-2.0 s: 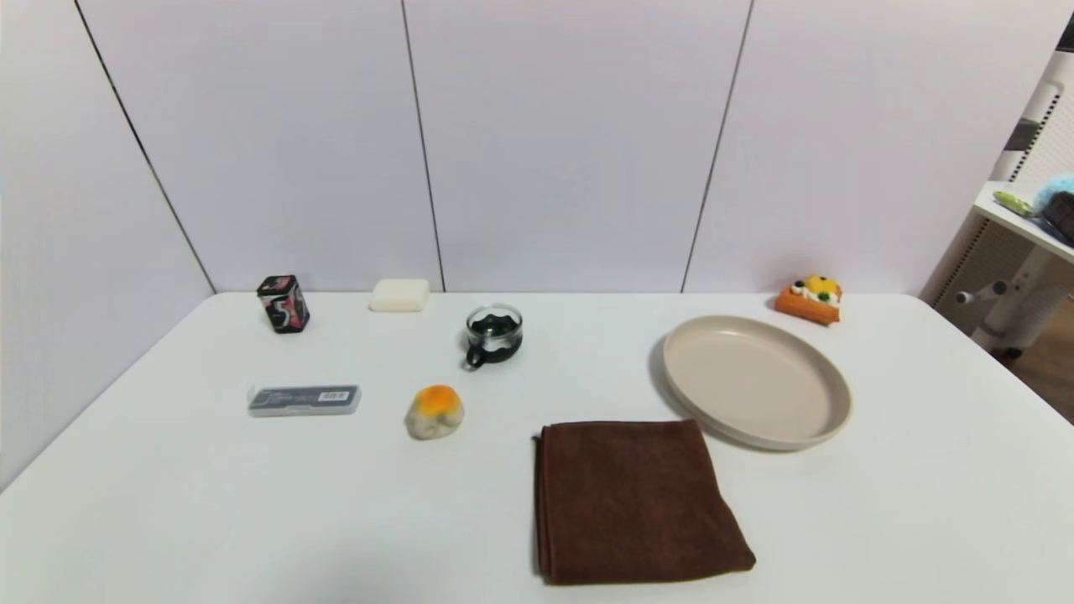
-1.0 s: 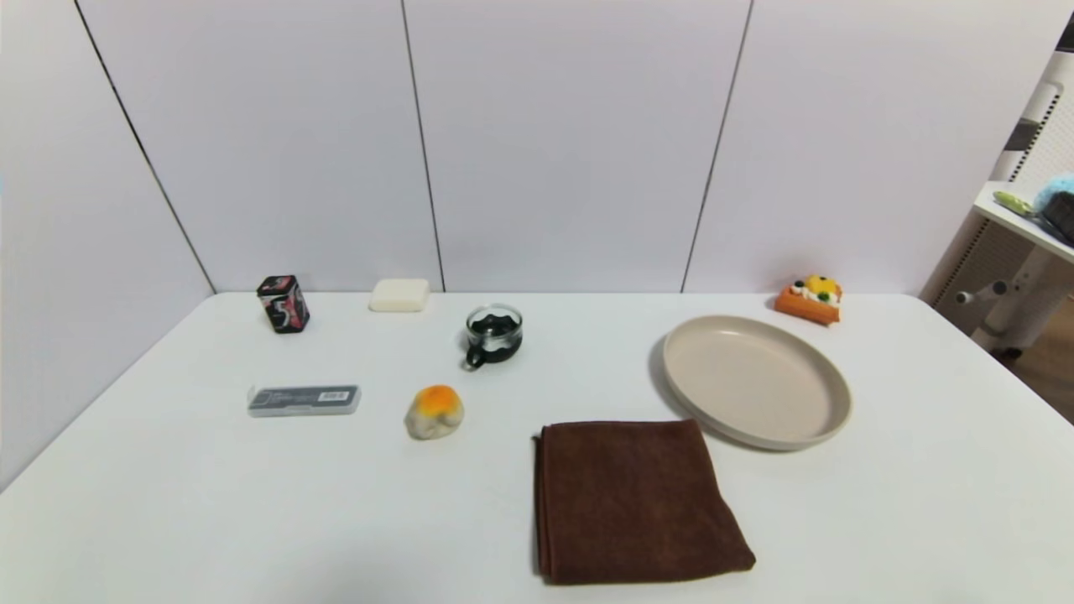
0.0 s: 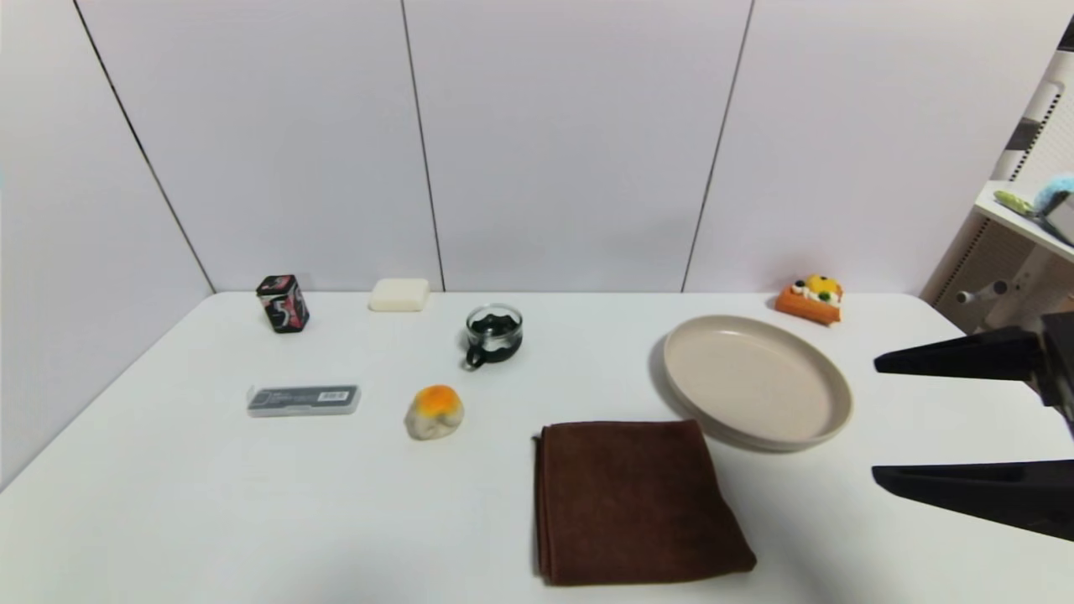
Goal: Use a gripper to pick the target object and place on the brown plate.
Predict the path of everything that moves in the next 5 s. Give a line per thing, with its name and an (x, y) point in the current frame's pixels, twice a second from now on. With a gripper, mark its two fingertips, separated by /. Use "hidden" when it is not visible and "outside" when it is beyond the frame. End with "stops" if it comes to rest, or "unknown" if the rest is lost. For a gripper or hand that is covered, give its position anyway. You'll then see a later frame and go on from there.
brown towel: (634, 503) (634, 503) (634, 503) (634, 503) (634, 503) (634, 503) (634, 502) (634, 499) (636, 492) (661, 425) (678, 314)
robot's right gripper: (891, 471)/(889, 364) (760, 529)/(733, 404) (684, 538)/(662, 426) (652, 529)/(636, 433) (643, 529)/(628, 438) (649, 536)/(627, 442) (648, 526)/(630, 453) (641, 488)/(640, 484) (643, 484)/(642, 480) (685, 392)/(685, 389) (707, 252)/(707, 248)

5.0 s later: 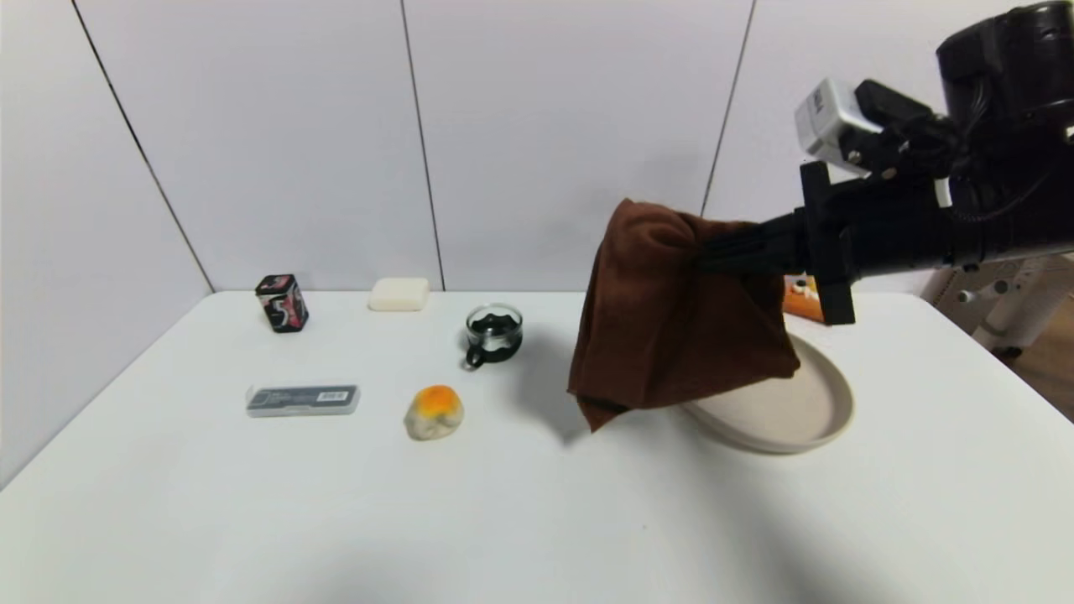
brown towel: (678, 314) (709, 246) (754, 255) (772, 296) (771, 357) (768, 385) stops
robot's right gripper: (707, 252)/(707, 248) (748, 177)/(749, 173) (793, 195)/(794, 193) (807, 243)/(808, 241) (796, 328)/(796, 326) (779, 355)/(780, 353) (777, 349)/(777, 347) (772, 352)/(775, 326) (794, 332)/(804, 277) (952, 347)/(994, 268) outside

